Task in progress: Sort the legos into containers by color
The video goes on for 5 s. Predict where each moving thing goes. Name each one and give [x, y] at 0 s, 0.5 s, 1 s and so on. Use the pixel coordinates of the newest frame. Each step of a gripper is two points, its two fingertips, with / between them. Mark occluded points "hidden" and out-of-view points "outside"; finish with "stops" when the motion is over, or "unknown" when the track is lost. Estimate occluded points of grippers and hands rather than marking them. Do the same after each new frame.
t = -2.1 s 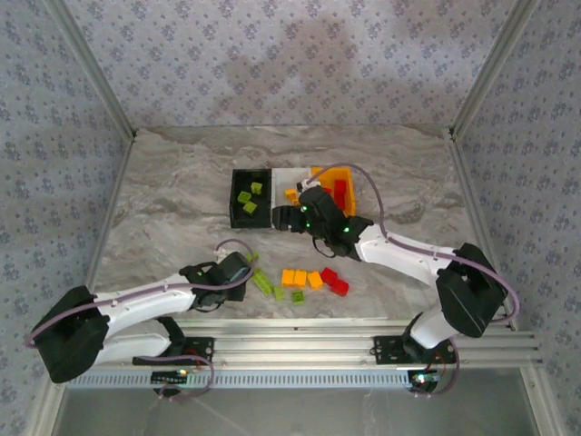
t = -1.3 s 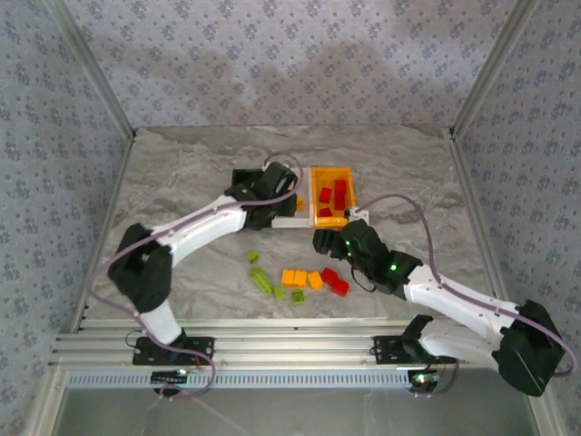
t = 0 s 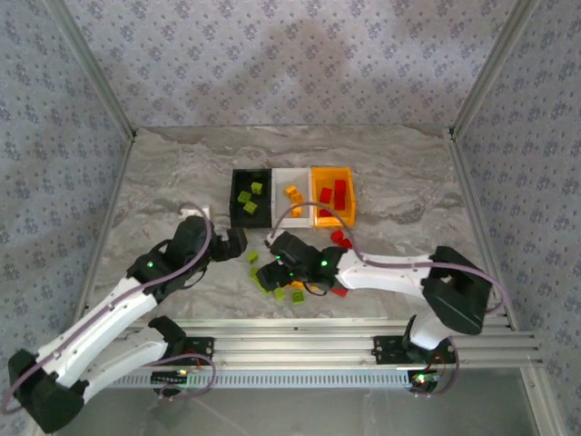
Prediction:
long green brick: [263, 283] hidden hidden hidden hidden hidden hidden [252, 210] stops
small green brick: [256, 273] hidden hidden hidden [256, 273] hidden hidden hidden hidden hidden [257, 196]
robot's left gripper: [209, 239]/[240, 233] [191, 253]/[222, 242] [189, 253]/[220, 242] [190, 254]/[220, 242] [195, 262]/[223, 250] [209, 265]/[237, 256] [239, 271]/[263, 272] [247, 271]/[259, 272] [252, 254]/[261, 255] [248, 186]/[257, 185] [246, 182]/[270, 178]
robot's right gripper: [263, 274]/[285, 261] [250, 288]/[269, 271] [255, 283]/[264, 275] [256, 266]/[264, 259] [240, 196]/[249, 192] [237, 182]/[260, 178] [265, 201]/[289, 199] [282, 221]/[307, 216] [299, 229]/[324, 226] [307, 243]/[333, 242] [315, 253]/[342, 252]

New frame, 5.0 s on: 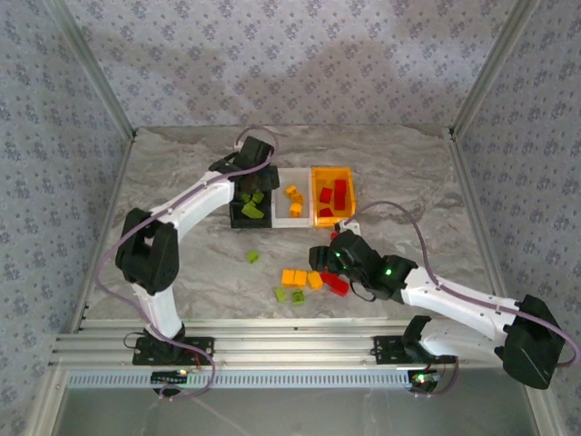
robot's left gripper: [246, 182]/[270, 178] [251, 225]/[283, 225] [231, 249]/[262, 245] [229, 250]/[260, 246] [229, 255]/[259, 251] [229, 258]/[261, 257] [245, 252]/[264, 253] [252, 256]/[260, 256] [242, 188]/[249, 187] [246, 182]/[264, 179] [255, 183]/[288, 182]
robot's right gripper: [315, 252]/[342, 252] [338, 249]/[364, 252] [337, 244]/[353, 244] [331, 242]/[341, 242] [321, 196]/[331, 197] [318, 189]/[341, 193] [314, 208]/[339, 210] [330, 220]/[356, 224] [336, 229]/[361, 234] [337, 233]/[363, 238] [335, 240]/[362, 245]

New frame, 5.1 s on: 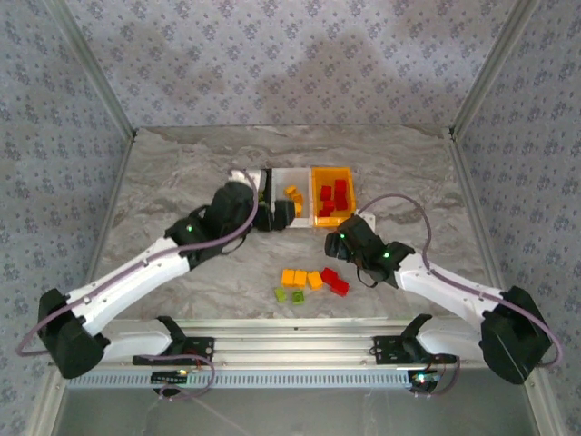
robot's left gripper: [257, 202]/[289, 203] [225, 271]/[255, 268] [220, 273]/[248, 266] [220, 272]/[248, 265] [223, 267]/[251, 261] [232, 265]/[261, 263] [264, 284]/[287, 291] [270, 291]/[284, 297] [268, 284]/[278, 287] [265, 288]/[278, 292] [265, 281]/[272, 283]
robot's right gripper: [333, 241]/[360, 245] [326, 238]/[351, 240] [327, 232]/[344, 233] [325, 233]/[335, 233] [324, 195]/[334, 196] [317, 184]/[342, 187] [329, 229]/[354, 231] [333, 228]/[358, 230] [333, 227]/[359, 229] stops

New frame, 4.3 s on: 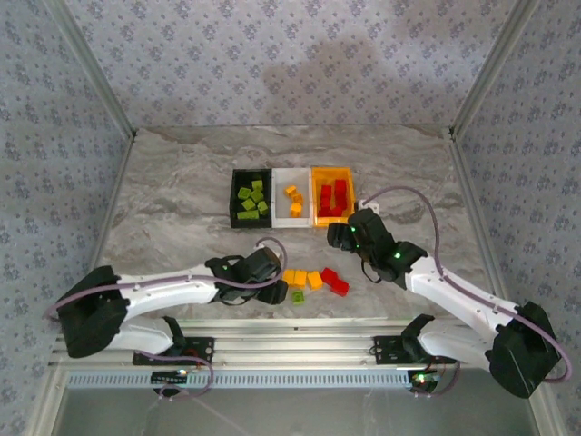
robot's left gripper: [262, 284]/[281, 290] [266, 288]/[272, 290] [248, 235]/[255, 235] [247, 185]/[253, 184] [241, 183]/[273, 180] [240, 246]/[270, 247] [213, 264]/[238, 256] [208, 269]/[235, 261] [208, 269]/[235, 261] [212, 270]/[239, 263] [216, 270]/[243, 264]
robot's right gripper: [334, 228]/[360, 231] [337, 228]/[363, 231] [338, 228]/[364, 231] [343, 233]/[369, 237] [342, 235]/[369, 239] [311, 267]/[338, 262] [292, 297]/[316, 285] [292, 303]/[310, 293] [295, 300]/[304, 294] [272, 233]/[281, 230] [238, 198]/[258, 193]

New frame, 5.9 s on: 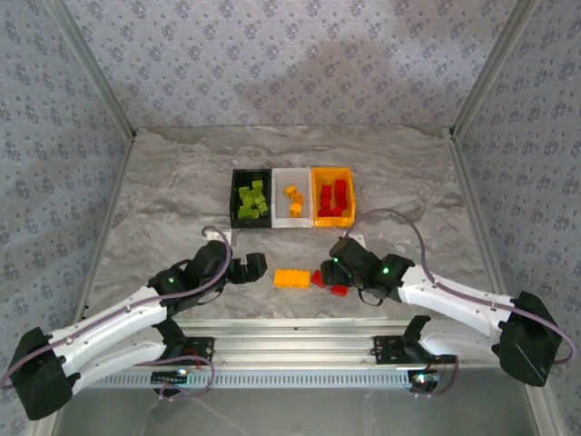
red brick: [340, 288] hidden hidden hidden hidden [329, 200] stops
orange brick: [291, 278] [291, 278] [291, 278] [291, 278] [291, 278] [292, 277] [287, 269] stops
robot's left gripper: [234, 262]/[262, 259] [234, 262]/[263, 258] [235, 262]/[263, 259] [236, 264]/[265, 261] [237, 265]/[266, 264] [264, 271]/[290, 278] [253, 265]/[277, 270] [254, 269]/[279, 275] [250, 273]/[269, 276] [259, 266]/[268, 268] [277, 203]/[286, 203]
robot's right gripper: [327, 270]/[353, 269] [330, 285]/[353, 285] [338, 276]/[350, 276] [334, 200]/[345, 202] [323, 190]/[347, 195] [327, 233]/[353, 234] [334, 230]/[360, 233] [336, 233]/[362, 236] [338, 230]/[364, 233] [340, 229]/[366, 233] [342, 237]/[368, 241]

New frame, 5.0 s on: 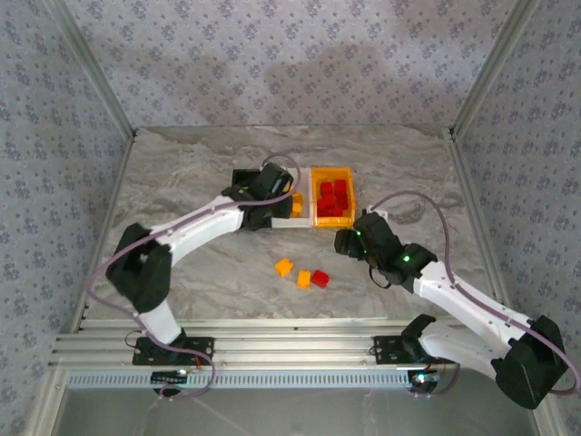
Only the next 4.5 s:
orange brick: [284, 267] [284, 267] [284, 267] hidden hidden hidden [292, 196] stops
robot's left gripper: [276, 203]/[286, 204] [283, 182]/[304, 184] [252, 195]/[285, 195] [208, 248]/[241, 244] [205, 249]/[237, 243] [214, 252]/[245, 248] [236, 260]/[267, 262] [284, 267]/[310, 277] [286, 269]/[303, 275] [282, 262]/[304, 271]
robot's right gripper: [342, 237]/[368, 241] [334, 244]/[361, 246] [297, 260]/[323, 252] [274, 268]/[294, 259] [275, 256]/[287, 250] [276, 186]/[288, 185] [279, 178]/[304, 178] [317, 219]/[343, 220] [334, 220]/[360, 224] [335, 220]/[361, 223]

